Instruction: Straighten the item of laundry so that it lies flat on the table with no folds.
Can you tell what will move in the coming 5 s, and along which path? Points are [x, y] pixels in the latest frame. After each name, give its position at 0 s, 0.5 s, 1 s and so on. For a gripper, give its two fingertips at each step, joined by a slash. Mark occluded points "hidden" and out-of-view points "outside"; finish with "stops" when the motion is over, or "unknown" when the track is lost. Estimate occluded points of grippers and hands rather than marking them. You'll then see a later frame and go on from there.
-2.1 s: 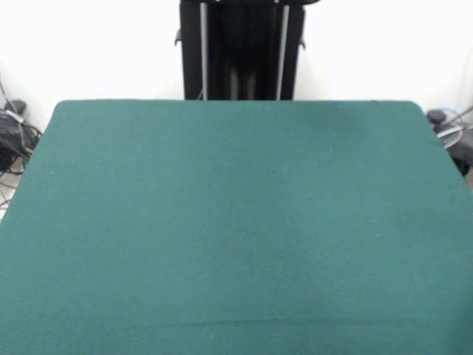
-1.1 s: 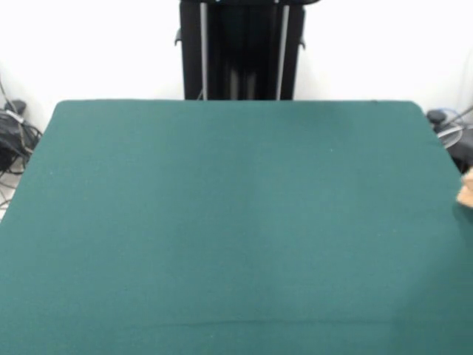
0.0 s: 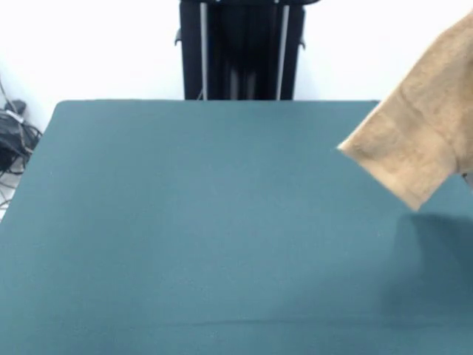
orange towel: [423, 123] [410, 142] [409, 162] [398, 172] [383, 190] [371, 202] [364, 211] [352, 218] [335, 220] [311, 216] [266, 213]
gripper: outside outside outside [452, 47]/[452, 47] [408, 71]/[408, 71] [356, 97]/[356, 97] [327, 117]/[327, 117] [304, 136]/[304, 136] [284, 146]/[284, 146] [262, 145]/[262, 145] [230, 137]/[230, 137]

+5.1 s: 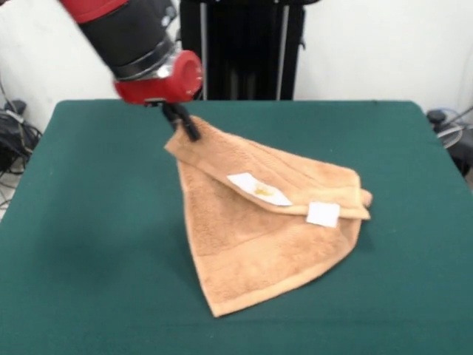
orange towel: [261, 213] [224, 218] [219, 223] stops
gripper: [193, 140]/[193, 140] [145, 147]/[145, 147] [129, 147]/[106, 153] [109, 153]/[86, 159] [119, 150]/[94, 156] [185, 146]/[152, 153] [297, 134]/[262, 140] [344, 138]/[309, 141] [339, 154]/[304, 151] [329, 181]/[295, 173] [299, 206]/[267, 196]

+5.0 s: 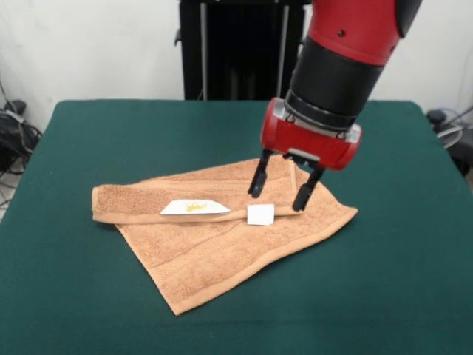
gripper: [296, 207]/[264, 198] [272, 217]/[242, 206] [280, 229]/[249, 219] [294, 230]/[264, 220] [301, 229]/[274, 218] [311, 224]/[285, 214] [308, 220]/[282, 209] [287, 218]/[263, 206] [283, 220]/[259, 207] [283, 219]/[260, 207] [281, 217]/[258, 204]

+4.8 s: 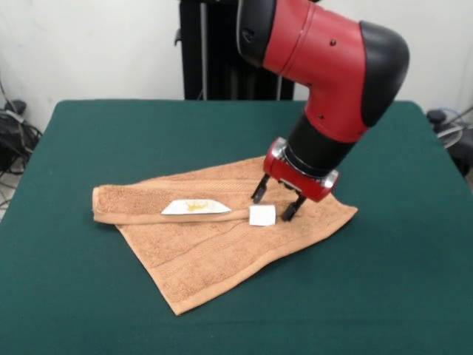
gripper: [282, 218]/[259, 205] [278, 213]/[257, 199] [273, 208]/[253, 193] [270, 208]/[251, 192] [270, 204]/[250, 188] [266, 192]/[248, 176] [267, 191]/[248, 174] [266, 191]/[248, 174] [264, 186]/[246, 169] [255, 165]/[237, 147] [248, 153]/[231, 134]

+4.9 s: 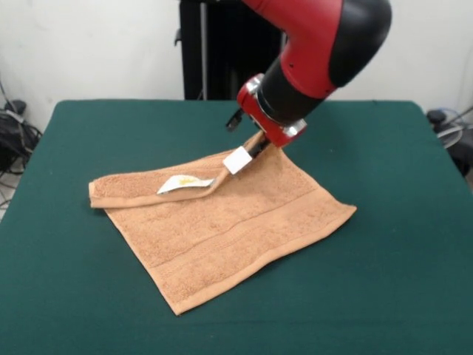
gripper: [248, 154]/[230, 135] [239, 174]/[222, 156] [238, 185]/[222, 169] [251, 175]/[234, 159] [275, 152]/[259, 136] [272, 150]/[256, 134] [260, 154]/[245, 138] [253, 155]/[238, 139] [245, 156]/[230, 139] [239, 165]/[223, 148] [220, 199]/[201, 182]

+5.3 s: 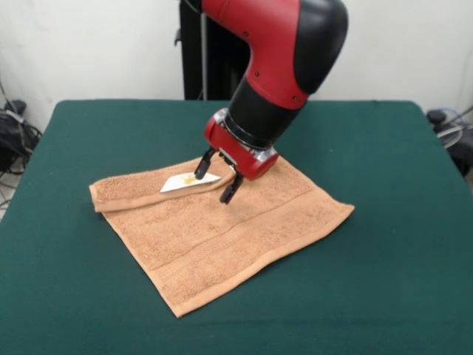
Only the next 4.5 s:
gripper: [219, 200]/[200, 183] [221, 198]/[202, 180] [231, 191]/[212, 174] [239, 191]/[220, 174] [245, 190]/[227, 173] [253, 179]/[235, 162] [258, 175]/[240, 158] [258, 177]/[240, 161] [259, 177]/[241, 161] [265, 172]/[248, 156]

